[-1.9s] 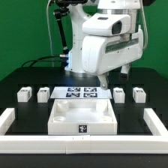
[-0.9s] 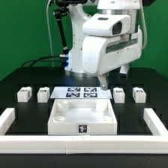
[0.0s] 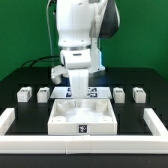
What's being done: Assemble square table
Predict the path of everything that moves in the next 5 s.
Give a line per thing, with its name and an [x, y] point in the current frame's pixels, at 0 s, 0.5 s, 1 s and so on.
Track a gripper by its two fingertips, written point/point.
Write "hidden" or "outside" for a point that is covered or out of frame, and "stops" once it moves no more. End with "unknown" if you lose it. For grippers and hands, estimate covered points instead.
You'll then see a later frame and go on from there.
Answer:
white square tabletop: [82, 116] [82, 116] [84, 118] [85, 118] [99, 121] [115, 123] [119, 124] stops
gripper: [78, 107]/[76, 98] [80, 112]/[79, 104] [79, 109]/[79, 107] [79, 109]/[79, 108] [94, 111]/[94, 110] [108, 114]/[108, 113] [111, 114]/[111, 113] [111, 116]/[111, 112] [111, 119]/[110, 109] [111, 119]/[110, 108] [121, 102]/[125, 93]

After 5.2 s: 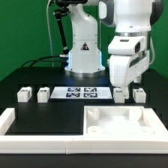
gripper: [127, 97]/[135, 90] [126, 96]/[142, 90] [132, 92]/[154, 89] [133, 92]/[155, 90] [136, 92]/[157, 91] [133, 91]/[154, 91] [135, 90]/[154, 89] [134, 92]/[154, 91] [134, 94]/[151, 94] [138, 94]/[147, 94] [138, 93]/[147, 93]

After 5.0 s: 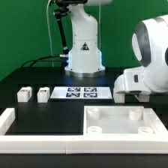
white table leg: [141, 94] [137, 75] [139, 75] [138, 68] [139, 71] [140, 74] [142, 90] [147, 106] [149, 110] [148, 111] [148, 114]
gripper: [138, 93]/[147, 93] [133, 72]/[142, 72] [134, 76]/[144, 74] [131, 67]/[142, 66] [133, 71]/[144, 69] [134, 71]/[146, 70] [132, 85]/[145, 83] [141, 107]/[155, 105] [143, 107]/[156, 106] [140, 106]/[153, 104] [140, 112]/[153, 110]

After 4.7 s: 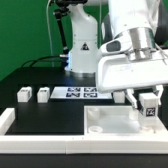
white table leg: [148, 112] [148, 115] [148, 115] [148, 115] [148, 115] [148, 115] [148, 115] [148, 115] [145, 115] [146, 115] [147, 116]
gripper: [141, 109]/[154, 107] [140, 113]/[153, 111] [137, 113]/[156, 110] [132, 114]/[160, 110] [131, 109]/[159, 105] [134, 106]/[163, 101] [134, 106]/[163, 100] [130, 114]/[159, 109] [138, 113]/[151, 111] [140, 112]/[153, 113] [142, 111]/[152, 115]

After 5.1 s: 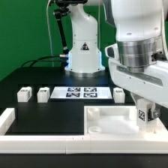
gripper: [144, 111]/[153, 115] [142, 108]/[160, 115] [139, 108]/outside [140, 111]/outside [144, 110]/[163, 108] [142, 110]/[157, 111] [140, 108]/[149, 113] [140, 108]/[147, 113] [134, 108]/[162, 113] [133, 113]/[164, 111] [135, 113]/[161, 112]

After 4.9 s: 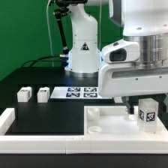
gripper: [132, 114]/[163, 111] [141, 112]/[155, 113] [141, 111]/[153, 114] [142, 111]/[148, 117] [142, 110]/[160, 119] [139, 109]/outside [135, 114]/[166, 112] [141, 114]/[156, 113] [142, 113]/[155, 114] [142, 112]/[152, 116] [146, 111]/[150, 117]

